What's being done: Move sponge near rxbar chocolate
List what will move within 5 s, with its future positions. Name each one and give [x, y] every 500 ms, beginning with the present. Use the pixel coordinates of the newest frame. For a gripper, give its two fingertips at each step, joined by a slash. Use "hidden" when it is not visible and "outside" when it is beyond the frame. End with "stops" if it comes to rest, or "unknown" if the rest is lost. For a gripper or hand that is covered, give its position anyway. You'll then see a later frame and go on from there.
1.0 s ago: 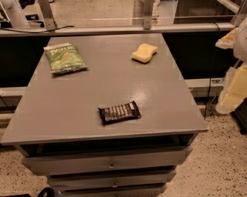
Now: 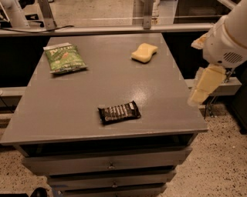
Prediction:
yellow sponge: [144, 53] [144, 53] [144, 53] [144, 53] [144, 53] [144, 53] [145, 52] [145, 51] [145, 51] [146, 53] [151, 63]
robot gripper with yellow fingers: [192, 45]/[191, 104] [176, 41]/[167, 89] [171, 38]/[156, 76] [167, 36]/[147, 66] [162, 37]/[140, 58] [158, 40]/[138, 60] [153, 43]/[139, 59] [150, 45]/[140, 58] [150, 45]/[141, 57] [150, 46]/[145, 59] [153, 54]/[151, 70]

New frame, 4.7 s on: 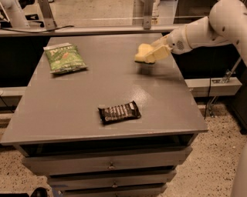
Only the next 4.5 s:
yellow sponge: [147, 54] [152, 68] [158, 82] [158, 97] [155, 112] [149, 119] [143, 117] [144, 118] stops
robot gripper with yellow fingers: [150, 46]/[146, 60] [155, 58]/[154, 75] [160, 71]/[162, 89] [158, 84]/[164, 106] [154, 97]/[160, 122] [148, 102]/[155, 131] [142, 99]/[148, 130] [150, 91]/[156, 133] [158, 83]/[164, 136] [171, 75]/[176, 126]

